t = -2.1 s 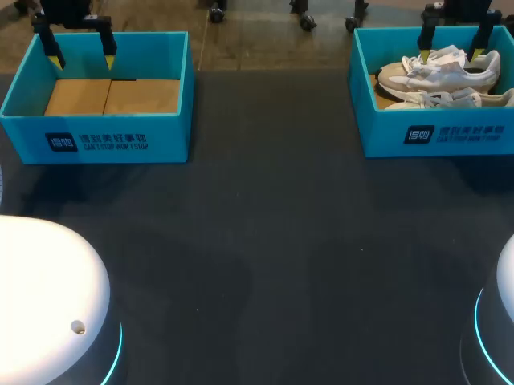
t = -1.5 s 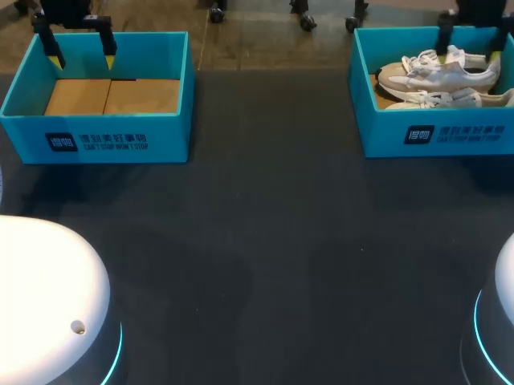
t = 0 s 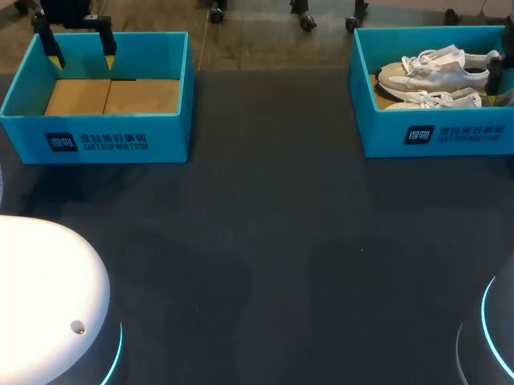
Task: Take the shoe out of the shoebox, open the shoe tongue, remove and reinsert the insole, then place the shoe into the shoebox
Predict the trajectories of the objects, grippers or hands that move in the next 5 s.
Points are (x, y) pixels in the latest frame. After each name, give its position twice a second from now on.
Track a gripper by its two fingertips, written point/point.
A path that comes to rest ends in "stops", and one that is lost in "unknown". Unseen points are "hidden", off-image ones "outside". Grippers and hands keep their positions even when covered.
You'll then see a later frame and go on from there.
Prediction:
white sneaker: (452, 114) (454, 113) (454, 113) (453, 113) (453, 114) (454, 111) (461, 94) (471, 59) (465, 34) (447, 52) (430, 70)
robot's right gripper: (493, 106)/outside (490, 113)/outside (492, 114)/outside (505, 114)/outside (496, 117)/outside (507, 119)/(512, 119) outside outside outside (506, 69)/(512, 69) (510, 76)/outside

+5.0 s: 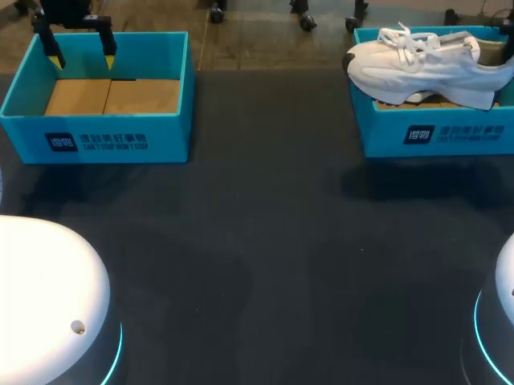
white sneaker: (430, 70) (372, 126) (327, 181) (306, 203) (284, 230) (262, 258) (257, 265) stops
robot's right gripper: (510, 76)/outside (454, 127)/(461, 127) (415, 178)/(422, 179) (398, 194)/(405, 195) (356, 239)/(362, 239) (340, 251)/(345, 251) (326, 257)/(338, 257) (301, 233)/(347, 232) (315, 223)/(360, 213) (325, 245)/(357, 226) (334, 229)/(360, 206)

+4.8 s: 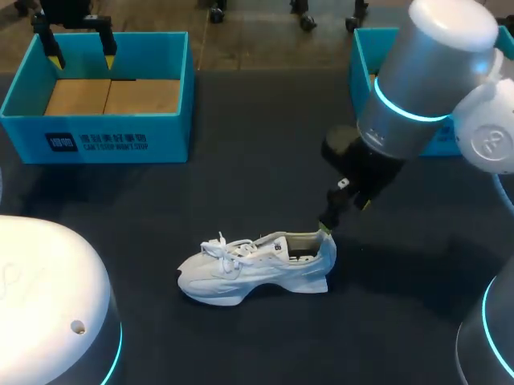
robot's right gripper: (326, 232)/(356, 210) (347, 241)/(363, 212) (361, 258)/(365, 224) (375, 264)/(372, 229) (371, 270)/(367, 235) (351, 273)/(346, 235) (344, 276)/(339, 238) (324, 275)/(316, 238) (315, 279)/(307, 243) (307, 282)/(300, 246) (302, 283)/(295, 248)

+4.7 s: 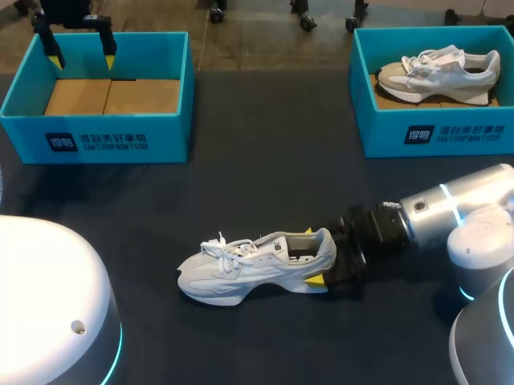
robot's left gripper: (66, 67)/(108, 66) (66, 67)/(108, 66) (66, 67)/(108, 66) (66, 67)/(108, 66) (66, 67)/(108, 66) (106, 68)/(147, 69) (128, 97)/(172, 105) (130, 101)/(173, 110) (132, 109)/(177, 116) (134, 128)/(182, 135) (156, 171)/(203, 180)

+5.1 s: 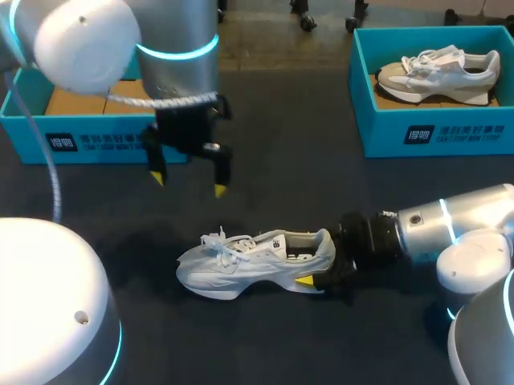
robot's left gripper: (168, 183)/(215, 192) (178, 191)/(226, 199) (216, 205)/(264, 211) (237, 222)/(283, 229) (245, 235)/(289, 243) (236, 239)/(277, 251) (238, 237)/(260, 244) (240, 234)/(244, 235) (220, 233)/(220, 233) (196, 239)/(197, 239) (188, 250)/(189, 250)

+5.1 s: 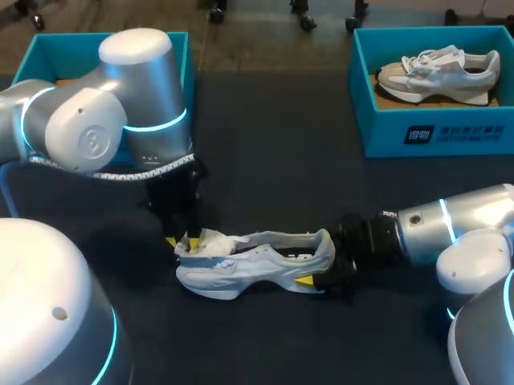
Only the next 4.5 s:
robot's left gripper: (182, 248)/(190, 248) (176, 209)/(214, 212) (210, 188)/(230, 199) (234, 189)/(234, 189) (249, 208)/(249, 208) (270, 225)/(270, 225) (284, 233)/(284, 233) (291, 247)/(291, 247) (279, 263)/(279, 263) (272, 267)/(272, 267)

